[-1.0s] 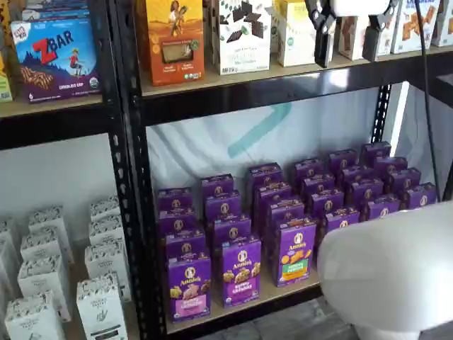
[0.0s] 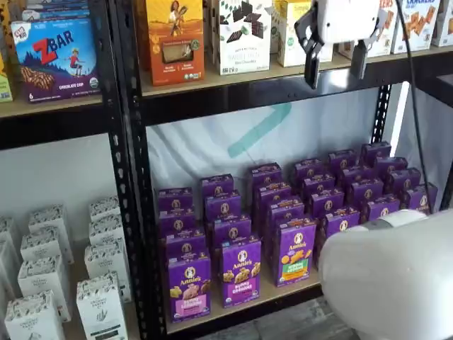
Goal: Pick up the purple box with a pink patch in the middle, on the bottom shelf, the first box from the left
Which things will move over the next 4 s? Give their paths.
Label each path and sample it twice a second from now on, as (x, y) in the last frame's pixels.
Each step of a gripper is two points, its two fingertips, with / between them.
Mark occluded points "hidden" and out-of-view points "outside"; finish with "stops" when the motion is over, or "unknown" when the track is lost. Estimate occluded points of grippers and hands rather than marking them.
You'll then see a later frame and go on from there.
white gripper with black fingers: (312, 89)/(357, 79) (296, 132)/(339, 122) (280, 170)/(322, 160) (264, 202)/(304, 192) (248, 232)/(286, 222) (233, 258)/(272, 247) (222, 276)/(261, 265) (218, 276)/(252, 265) (214, 271)/(246, 261)

